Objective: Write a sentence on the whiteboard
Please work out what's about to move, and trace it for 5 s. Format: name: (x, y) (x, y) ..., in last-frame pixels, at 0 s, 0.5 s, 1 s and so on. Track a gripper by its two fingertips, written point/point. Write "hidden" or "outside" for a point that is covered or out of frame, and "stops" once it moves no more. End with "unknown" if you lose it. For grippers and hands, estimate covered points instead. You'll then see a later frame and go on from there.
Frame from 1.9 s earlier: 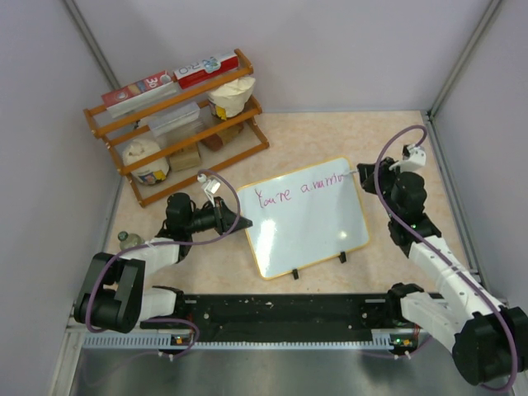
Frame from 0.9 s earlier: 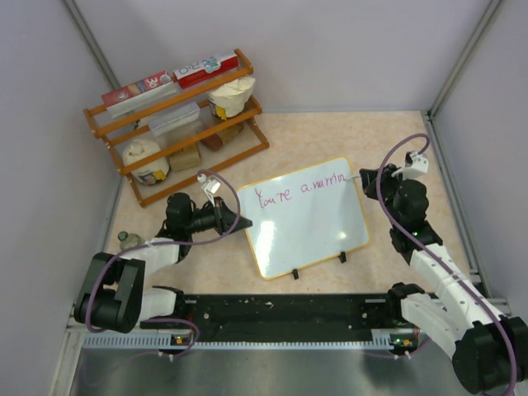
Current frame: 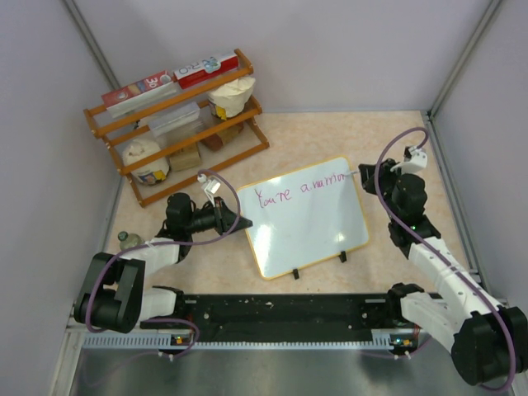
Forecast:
white marker with magenta cap: (369, 168) (371, 168) (374, 168) (378, 168) (364, 179) (348, 190) (330, 201) (305, 204) (292, 201) stops
robot's right gripper: (363, 165)/(364, 166) (364, 165)/(366, 165) (365, 165)/(367, 165) (372, 164)/(374, 165) (367, 173)/(368, 173) (348, 187)/(350, 187) (321, 200)/(323, 199) (292, 207)/(293, 206) (281, 200)/(283, 200) (280, 203)/(282, 202) (280, 205)/(282, 204)

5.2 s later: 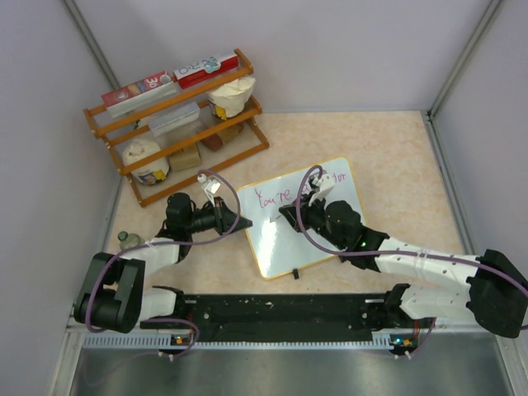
white marker with magenta cap: (291, 207) (292, 205) (292, 204) (293, 202) (294, 202) (295, 205) (302, 206) (300, 202) (296, 201) (296, 205) (298, 207)
robot's right gripper: (281, 208)/(282, 207) (281, 208)/(283, 207) (282, 206)/(284, 205) (284, 202)/(286, 201) (284, 202)/(286, 202) (286, 206)/(287, 206) (294, 205)/(295, 204) (291, 202)/(293, 201) (287, 201)/(289, 200) (286, 204)/(287, 204) (289, 207)/(291, 206)

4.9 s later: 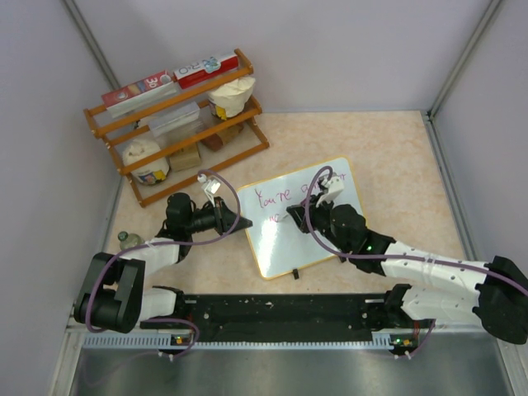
white marker with magenta cap: (298, 208) (299, 203) (297, 200) (300, 199) (303, 204) (305, 205) (306, 200) (308, 200) stops
robot's right gripper: (289, 207)/(291, 207) (292, 202)/(293, 201) (289, 200)/(290, 200) (294, 198)/(296, 197) (295, 203)/(296, 202) (297, 205)/(299, 205) (299, 198)/(301, 198) (299, 198)/(301, 198) (301, 203)/(303, 202) stops

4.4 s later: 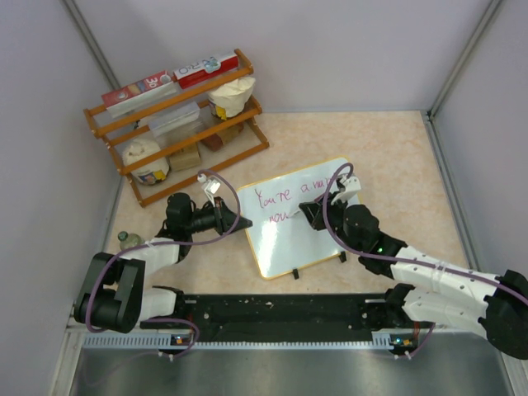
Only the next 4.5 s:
white marker with magenta cap: (310, 204) (311, 201) (311, 199) (316, 197) (326, 207) (327, 228) (328, 252) (330, 267) (338, 294) (338, 297)
robot's left gripper: (250, 221)/(251, 222) (250, 221)/(251, 222) (250, 221)/(251, 222) (250, 221)/(251, 222) (249, 219)/(251, 221) (234, 207)/(247, 214) (213, 203)/(233, 208) (215, 196)/(235, 202) (218, 197)/(237, 202) (211, 199)/(232, 197)
robot's right gripper: (302, 203)/(304, 203) (303, 203)/(305, 202) (305, 197)/(307, 196) (306, 196)/(308, 195) (321, 201)/(322, 201) (320, 228)/(321, 228) (320, 253)/(321, 254) (325, 268)/(329, 270) (325, 254)/(341, 263) (336, 228)/(363, 232)

